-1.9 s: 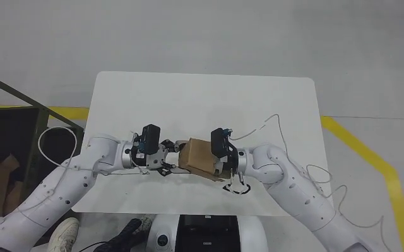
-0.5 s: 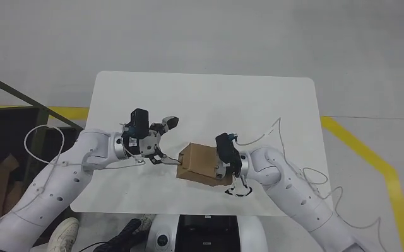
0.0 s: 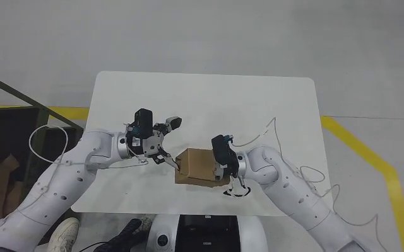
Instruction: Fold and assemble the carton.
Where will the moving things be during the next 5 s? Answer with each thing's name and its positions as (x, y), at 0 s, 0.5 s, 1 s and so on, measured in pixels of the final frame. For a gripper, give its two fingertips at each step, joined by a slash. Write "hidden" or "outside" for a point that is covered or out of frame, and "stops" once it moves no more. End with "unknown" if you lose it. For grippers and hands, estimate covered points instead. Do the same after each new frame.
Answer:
brown cardboard carton: (200, 168) (199, 164) (197, 161) (195, 159) (192, 160) (191, 159) (191, 158) (187, 152) (184, 148) (179, 136) (182, 141)
robot's left gripper: (183, 122)/(185, 167) (172, 114)/(178, 158) (171, 116)/(175, 162) (186, 132)/(184, 181) (186, 133)/(184, 181) (187, 137)/(185, 179) (187, 141)/(186, 174) (181, 138)/(181, 167) (175, 134)/(176, 163) (166, 123)/(169, 150) (171, 128)/(173, 155)
robot's right gripper: (177, 166)/(177, 166) (179, 165)/(179, 165) (180, 158)/(180, 158) (174, 160)/(174, 160) (172, 162)/(172, 162) (171, 162)/(172, 162) (172, 161)/(172, 160) (178, 153)/(178, 152) (190, 138)/(191, 138) (198, 153)/(198, 153) (194, 150)/(194, 150)

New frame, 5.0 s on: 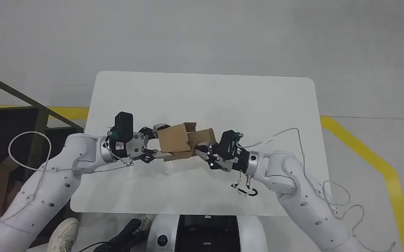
brown cardboard carton: (182, 141) (184, 145) (186, 149) (186, 150) (183, 146) (182, 142) (181, 143) (181, 145) (182, 146) stops
robot's left gripper: (171, 128)/(173, 155) (173, 131)/(175, 159) (176, 137)/(178, 165) (176, 135)/(177, 163) (174, 131)/(176, 161) (170, 129)/(172, 157) (167, 129)/(170, 158) (169, 130)/(171, 159) (172, 133)/(174, 162) (173, 134)/(175, 163) (175, 134)/(176, 163)
robot's right gripper: (194, 150)/(194, 150) (190, 151)/(190, 150) (202, 128)/(202, 128) (195, 134)/(195, 134) (195, 141)/(195, 141) (220, 120)/(220, 120) (213, 136)/(214, 136) (210, 143)/(210, 143) (206, 145)/(205, 146) (201, 148)/(201, 148) (201, 143)/(201, 144)

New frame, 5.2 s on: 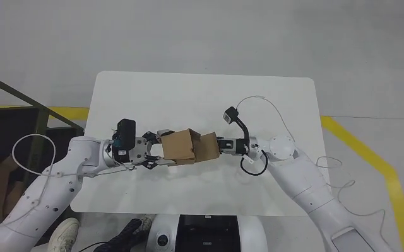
robot's right gripper: (196, 144)/(196, 145) (192, 145)/(192, 145) (201, 137)/(201, 138) (221, 110)/(221, 110) (202, 124)/(203, 124) (188, 139)/(188, 138) (196, 129)/(196, 129) (227, 122)/(227, 122) (210, 139)/(210, 139) (197, 147)/(197, 147) (195, 148)/(198, 147)

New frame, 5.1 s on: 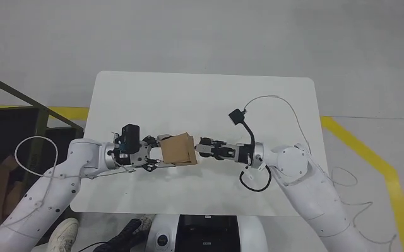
robot's right gripper: (195, 148)/(198, 146) (197, 147)/(200, 145) (195, 148)/(198, 146) (192, 147)/(195, 145) (194, 142)/(197, 142) (191, 142)/(193, 141) (189, 141)/(190, 141) (192, 138)/(193, 138) (189, 141)/(189, 141) (192, 142)/(192, 142) (191, 147)/(191, 147)

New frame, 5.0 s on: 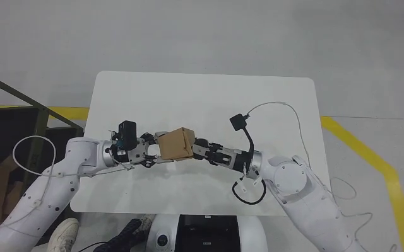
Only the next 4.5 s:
brown cardboard carton: (177, 144) (177, 146) (176, 149) (176, 152) stops
robot's left gripper: (172, 136)/(174, 160) (172, 137)/(174, 161) (172, 138)/(174, 162) (171, 144)/(173, 165) (171, 143)/(173, 167) (164, 125)/(169, 163) (140, 112)/(152, 149) (110, 91)/(135, 121) (90, 80)/(120, 105) (90, 79)/(121, 104)
robot's right gripper: (191, 147)/(191, 147) (186, 149)/(186, 149) (198, 139)/(198, 138) (210, 132)/(210, 132) (213, 137)/(213, 137) (210, 136)/(210, 136) (222, 121)/(222, 120) (250, 104)/(251, 103) (274, 92)/(275, 91) (260, 101)/(298, 89)

